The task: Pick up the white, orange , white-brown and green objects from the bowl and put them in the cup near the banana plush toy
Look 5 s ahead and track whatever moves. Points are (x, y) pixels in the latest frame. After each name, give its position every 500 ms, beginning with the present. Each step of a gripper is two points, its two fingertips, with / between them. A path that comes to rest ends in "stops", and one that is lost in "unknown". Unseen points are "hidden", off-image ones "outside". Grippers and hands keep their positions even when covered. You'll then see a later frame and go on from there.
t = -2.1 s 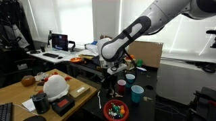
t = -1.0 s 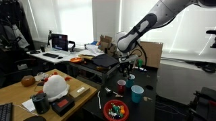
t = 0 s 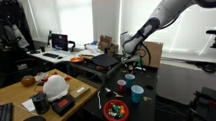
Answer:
white-brown toy: (131, 68) (130, 67) (130, 68) (130, 71) (129, 76) (129, 78) (129, 78) (129, 78) hidden hidden (129, 78)
gripper: (134, 71)/(129, 72) (133, 69)/(129, 70) (133, 71)/(129, 72) (132, 70)/(128, 71) (133, 69)/(126, 70) (126, 70)/(117, 72) (116, 79)/(106, 82) (115, 88)/(105, 91) (119, 92)/(107, 95) (123, 97)/(111, 98) (123, 100)/(111, 99)

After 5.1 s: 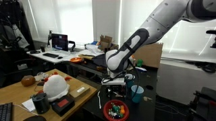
green toy: (116, 109) (116, 109) (116, 109) (116, 109) (116, 109) (116, 109) (113, 106) (109, 101) (107, 93) (110, 86) (115, 79)
gripper: (123, 100)/(111, 100) (125, 103)/(114, 101) (124, 104)/(114, 101) (123, 108)/(113, 106) (123, 110)/(113, 107) (121, 110)/(115, 108) (119, 109)/(113, 107) (112, 102)/(107, 100) (111, 94)/(105, 92) (114, 87)/(107, 85) (118, 81)/(111, 80)

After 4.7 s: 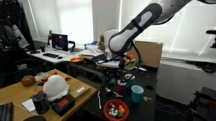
green toy: (112, 82) (117, 77) (125, 71) (130, 69) (133, 70) (134, 71) (133, 71) (131, 71) (131, 71) (131, 70) (130, 74)
gripper: (116, 83)/(109, 82) (121, 77)/(114, 77) (129, 71)/(122, 71) (134, 69)/(128, 68) (136, 71)/(130, 70) (138, 72)/(133, 71) (136, 73)/(131, 72) (133, 70)/(128, 68) (134, 68)/(129, 67) (134, 70)/(130, 69) (133, 71)/(128, 70)

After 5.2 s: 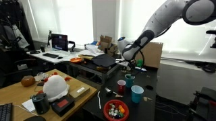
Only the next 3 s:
gripper: (132, 71)/(127, 69) (126, 69)/(118, 67) (121, 68)/(111, 67) (130, 66)/(119, 67) (142, 59)/(131, 62) (150, 50)/(141, 53) (157, 45)/(149, 47)

